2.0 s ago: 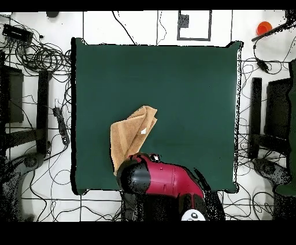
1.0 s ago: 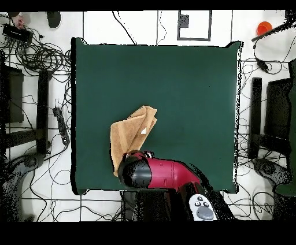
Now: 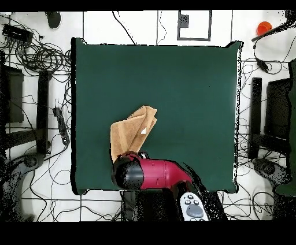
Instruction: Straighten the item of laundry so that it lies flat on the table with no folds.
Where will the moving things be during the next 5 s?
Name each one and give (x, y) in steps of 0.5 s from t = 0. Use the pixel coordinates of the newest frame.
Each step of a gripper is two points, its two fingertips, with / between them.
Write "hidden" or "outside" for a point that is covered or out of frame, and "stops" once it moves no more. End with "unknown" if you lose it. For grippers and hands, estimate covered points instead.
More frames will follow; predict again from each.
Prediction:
gripper: (125, 158)/(135, 156) (122, 158)/(132, 157) (120, 159)/(129, 157) (119, 160)/(128, 158) (118, 161)/(128, 159) (116, 159)/(125, 156) (118, 155)/(128, 153) (120, 155)/(129, 154) (119, 155)/(128, 153) (117, 154)/(127, 152) (117, 151)/(127, 149)

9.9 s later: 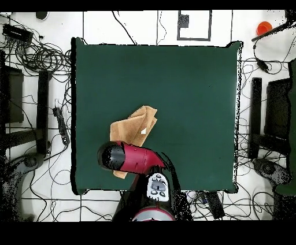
gripper: (120, 149)/(129, 149) (120, 148)/(129, 148) (119, 149)/(128, 149) (118, 150)/(127, 150) (119, 147)/(128, 147) (122, 146)/(131, 146) (122, 145)/(131, 146) (120, 146)/(129, 147) (117, 145)/(126, 145) (116, 140)/(125, 141) (116, 139)/(125, 141)

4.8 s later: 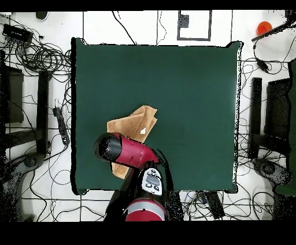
gripper: (116, 139)/(125, 141) (116, 138)/(125, 140) (116, 136)/(125, 138) (120, 136)/(121, 136) (120, 136)/(120, 136) (121, 137)/(121, 137) (121, 137)/(121, 137) (118, 136)/(127, 137) (119, 136)/(128, 138) (120, 136)/(129, 137) (119, 131)/(128, 133)

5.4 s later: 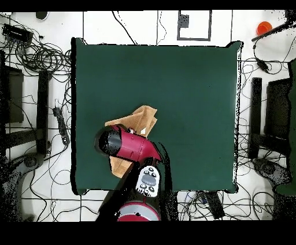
tan towel: (129, 135) (129, 135) (128, 134) (129, 133) (129, 132) (129, 131) (129, 131) stops
gripper: (121, 130)/(130, 131) (122, 129)/(131, 131) (122, 128)/(131, 129) (123, 125)/(132, 126) (125, 122)/(134, 123) (125, 122)/(133, 123) (125, 122)/(133, 123) (125, 122)/(133, 123) (124, 120)/(133, 122) stops

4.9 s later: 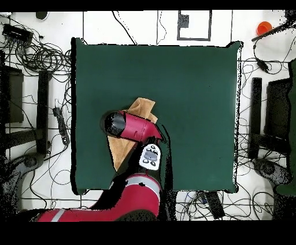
tan towel: (129, 129) (128, 128) (128, 128) (128, 127) (127, 127) (127, 126) (127, 126) (125, 125) (121, 122) (119, 121) (119, 121)
gripper: (123, 119)/(132, 120) (122, 117)/(131, 119) (121, 116)/(130, 117) (121, 115)/(129, 117) (120, 115)/(128, 116) (119, 114)/(128, 116) (119, 114)/(127, 115) (115, 113)/(124, 114) (108, 111)/(117, 113) (104, 111)/(113, 112) (104, 111)/(113, 112)

